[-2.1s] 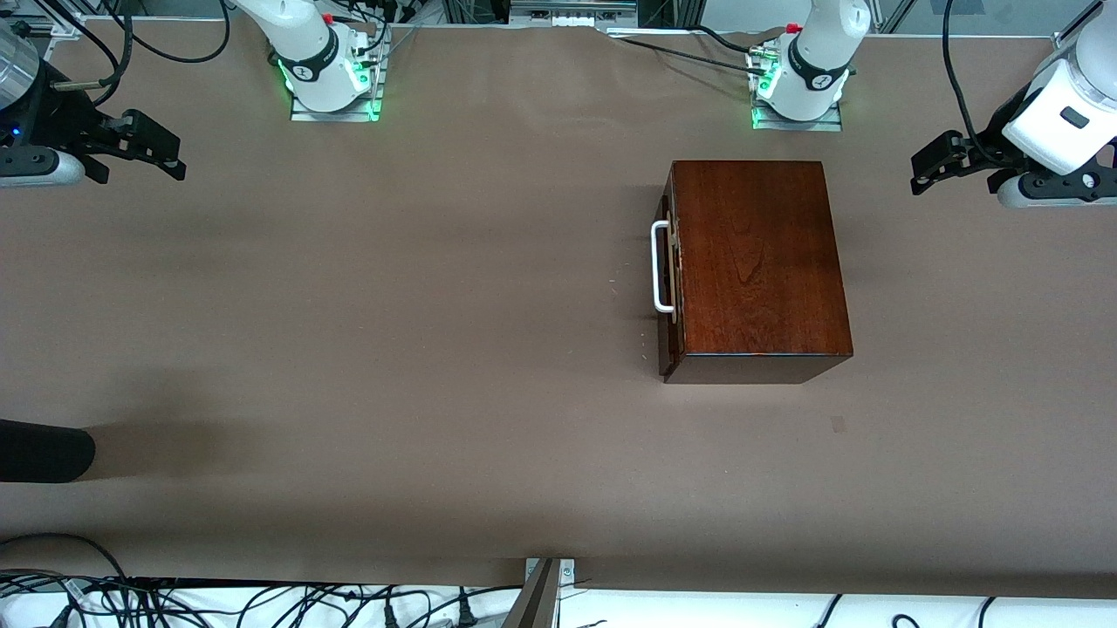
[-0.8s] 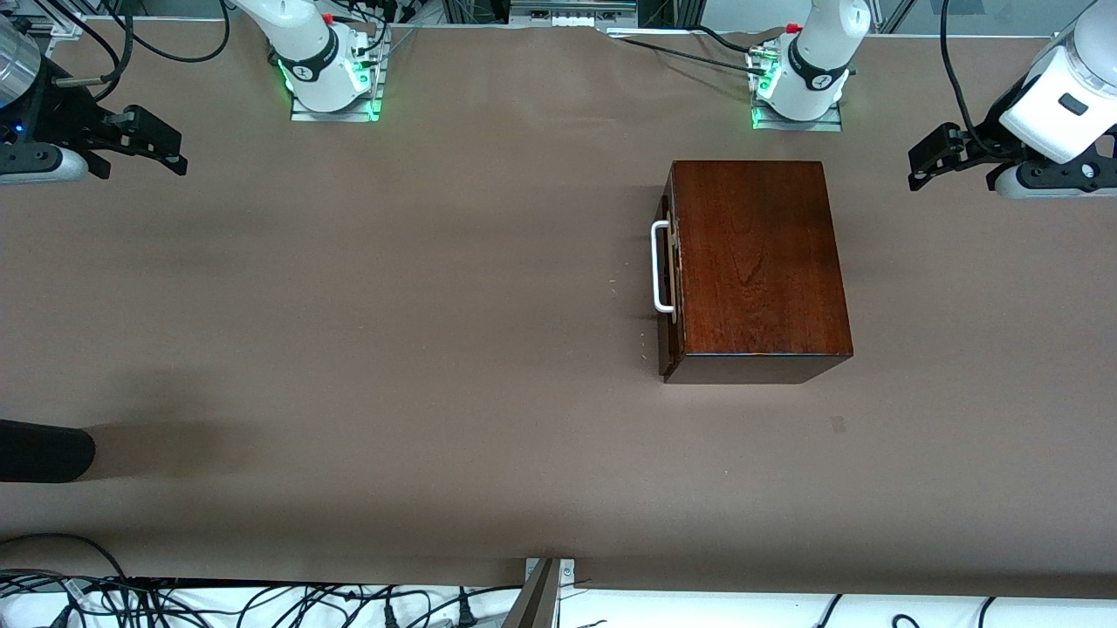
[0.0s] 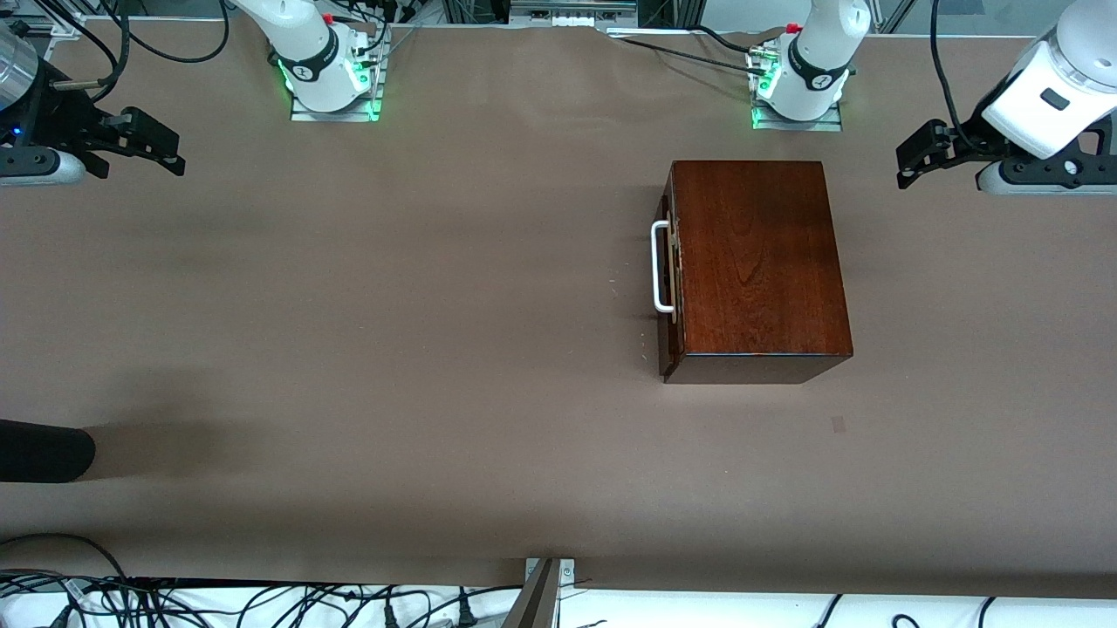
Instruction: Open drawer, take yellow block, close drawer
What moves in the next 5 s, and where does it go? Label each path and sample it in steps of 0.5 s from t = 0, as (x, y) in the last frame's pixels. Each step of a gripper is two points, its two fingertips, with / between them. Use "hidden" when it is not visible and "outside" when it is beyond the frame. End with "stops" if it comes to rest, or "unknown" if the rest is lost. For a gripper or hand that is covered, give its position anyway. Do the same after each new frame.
robot's left gripper: (902, 181)/(975, 181) (891, 178)/(963, 177) (888, 178)/(961, 176) (890, 180)/(964, 179) (890, 182)/(963, 180) (887, 184)/(959, 181) (758, 200)/(826, 195) (631, 200)/(691, 196) (607, 240)/(661, 234) (600, 261)/(650, 254) (609, 272)/(657, 266)

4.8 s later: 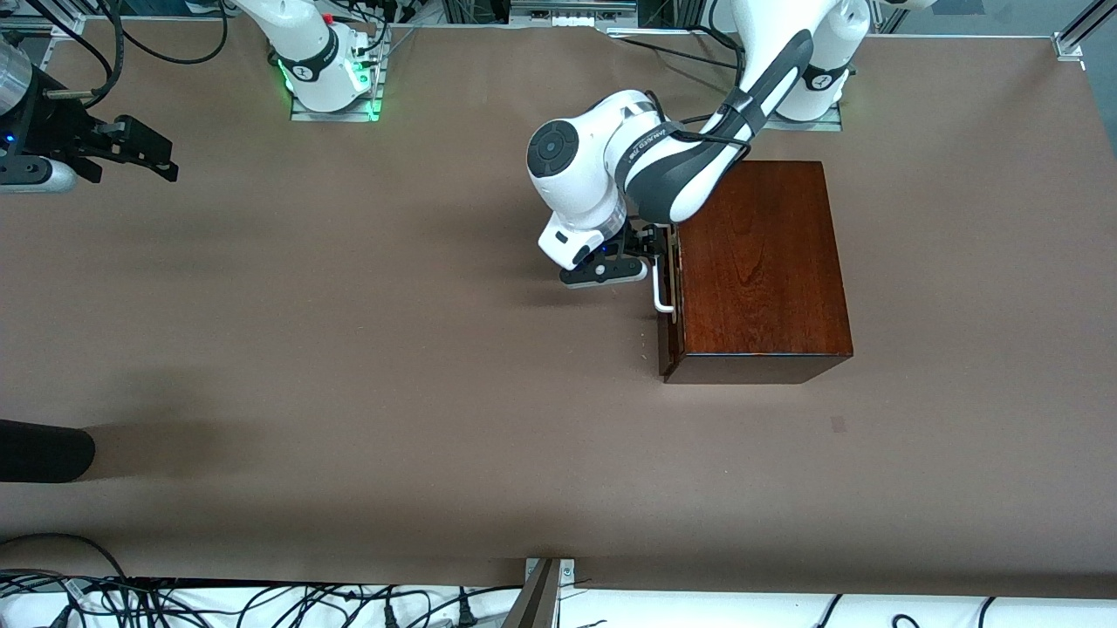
wooden drawer with white handle: (743, 269) (743, 269) (743, 269) (740, 269) (728, 269) (706, 269) (693, 269) (681, 269) (671, 269) (668, 269) (656, 269)
yellow block: hidden hidden hidden hidden hidden (675, 251) (665, 250) (653, 249) (643, 249) (640, 249) (627, 250)
robot's left gripper: (603, 267)/(652, 260) (611, 272)/(658, 266) (615, 268)/(662, 263) (610, 266)/(656, 261) (597, 266)/(644, 261) (568, 252)/(615, 248) (558, 253)/(604, 249) (549, 254)/(595, 249) (537, 254)/(583, 250) (536, 254)/(582, 250) (524, 253)/(570, 249)
robot's right gripper: (102, 176)/(172, 176) (96, 187)/(167, 187) (95, 193)/(168, 193) (97, 206)/(170, 206) (119, 229)/(192, 227) (126, 218)/(197, 215) (131, 217)/(202, 213) (136, 217)/(206, 213) (144, 215)/(213, 210) stops

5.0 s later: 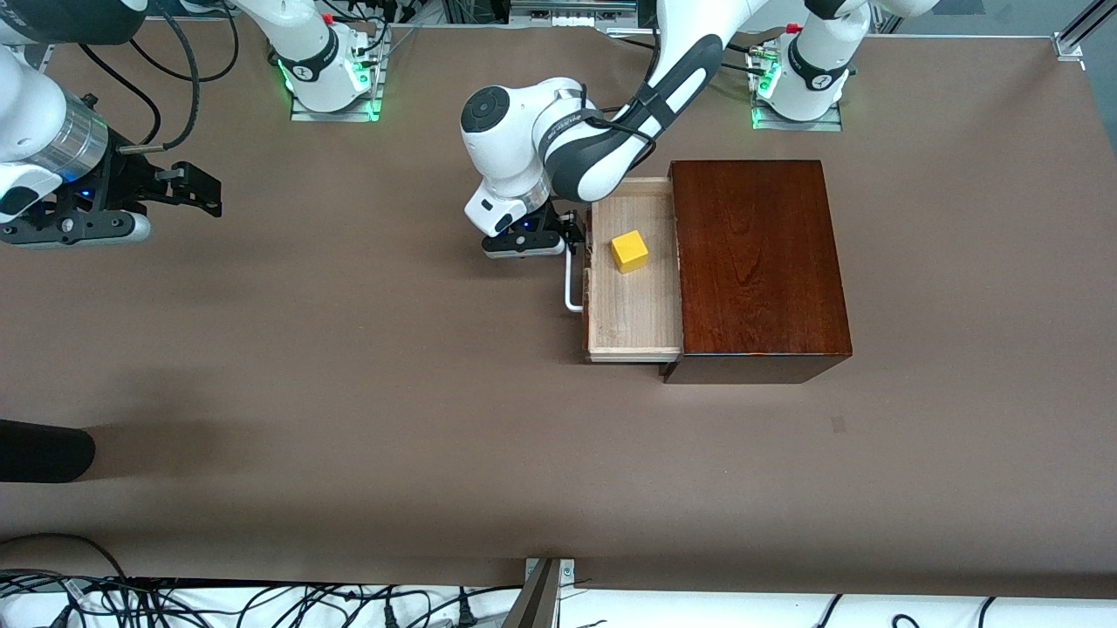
robot's left gripper: (525, 253)/(571, 249) (508, 250)/(555, 248) (523, 244)/(571, 242) (537, 207)/(592, 201) (636, 221)/(700, 212) (760, 191)/(832, 186) (857, 183)/(929, 181) (899, 185)/(970, 185) (899, 186)/(971, 185) (917, 193)/(988, 190) (918, 205)/(990, 202)
robot's right gripper: (147, 215)/(215, 211) (147, 215)/(216, 211) (147, 215)/(216, 211) (147, 214)/(216, 209) (148, 214)/(216, 209) (174, 211)/(242, 206) (305, 178)/(369, 189) (398, 157)/(455, 179) (493, 156)/(532, 194) (571, 161)/(591, 208) (611, 185)/(622, 232)

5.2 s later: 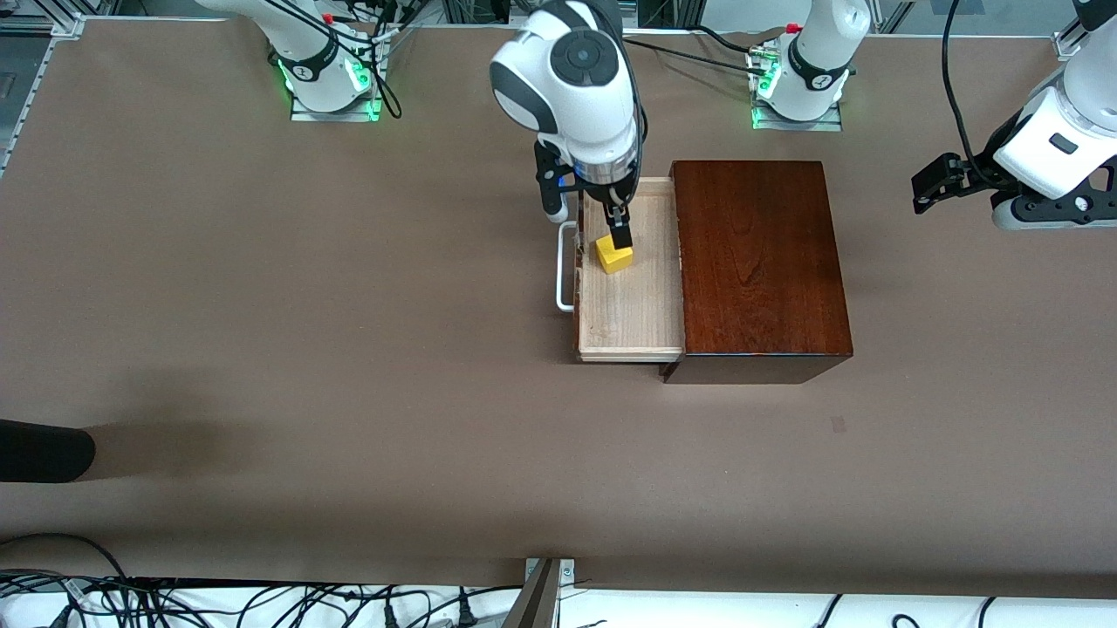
yellow block: (613, 251) (613, 251) (612, 251) (611, 255) (608, 256) (607, 258) (606, 260) (606, 258) (602, 244) (537, 194) (397, 181)
robot's left gripper: (919, 206)/(991, 203) (922, 206)/(994, 204) (922, 207)/(994, 204) (920, 209)/(993, 207) (921, 210)/(993, 207) (921, 210)/(994, 207) (922, 210)/(994, 207) (922, 210)/(994, 207) (922, 210)/(994, 208) (922, 222)/(996, 219) (853, 223)/(925, 224)
robot's right gripper: (613, 197)/(622, 244) (618, 206)/(624, 251) (615, 212)/(622, 256) (608, 220)/(617, 263) (604, 228)/(614, 271) (603, 229)/(614, 273) (603, 237)/(614, 280) (605, 248)/(613, 275) (603, 246)/(610, 272) (551, 167)/(570, 193) (370, 167)/(405, 185)

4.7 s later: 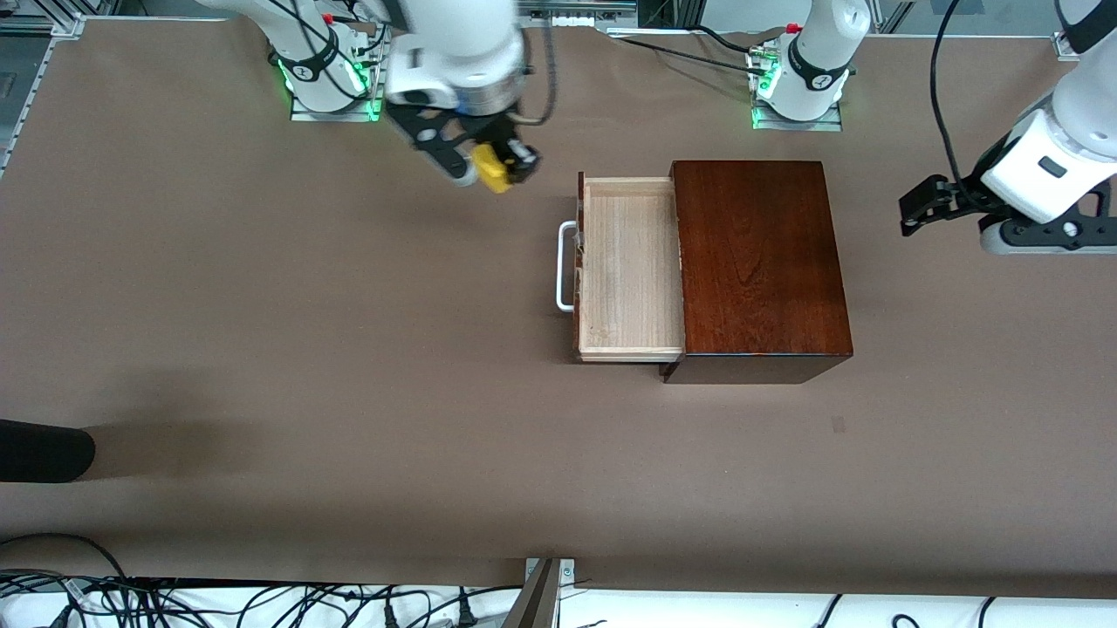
wooden drawer with white handle: (648, 269) (648, 269) (648, 269) (648, 269) (648, 269) (648, 269) (648, 269) (649, 269) (656, 269) (675, 269) (702, 269)
yellow block: (496, 166) (333, 191) (177, 216) (187, 249) (250, 283) (293, 294) (304, 301) stops
robot's left gripper: (905, 228)/(978, 228) (805, 219)/(876, 218) (669, 219)/(731, 202) (566, 245)/(614, 217) (509, 262)/(544, 228) (516, 254)/(524, 243) (531, 256)/(532, 255) (548, 264)/(549, 263) (558, 267)/(558, 266) (574, 269)/(574, 268) (601, 270)/(602, 269)
robot's right gripper: (487, 155)/(512, 179) (289, 181)/(328, 193) (160, 204)/(203, 207) (165, 234)/(202, 234) (241, 283)/(271, 281) (280, 293)/(306, 292) (291, 300)/(316, 302) (285, 301)/(318, 304) (246, 288)/(294, 292) (164, 252)/(223, 252) (113, 201)/(179, 200)

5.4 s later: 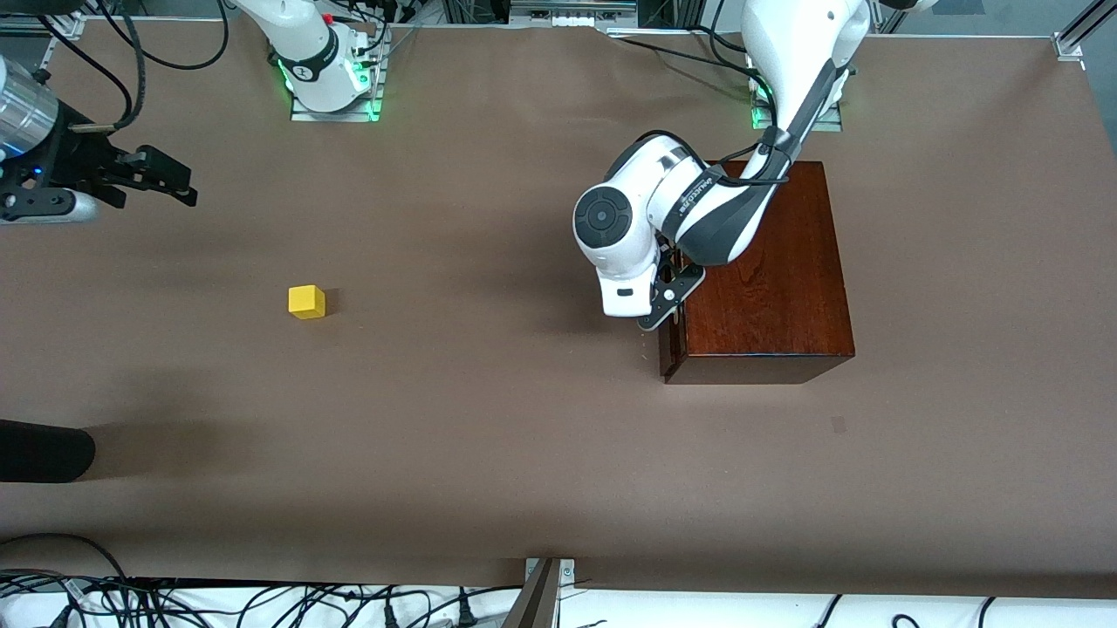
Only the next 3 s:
robot's left gripper: (646, 285)/(647, 284) (625, 267)/(628, 264) (630, 252)/(662, 229) (742, 229)/(804, 210) (865, 210)/(934, 208) (903, 205)/(973, 208) (898, 203)/(968, 207)

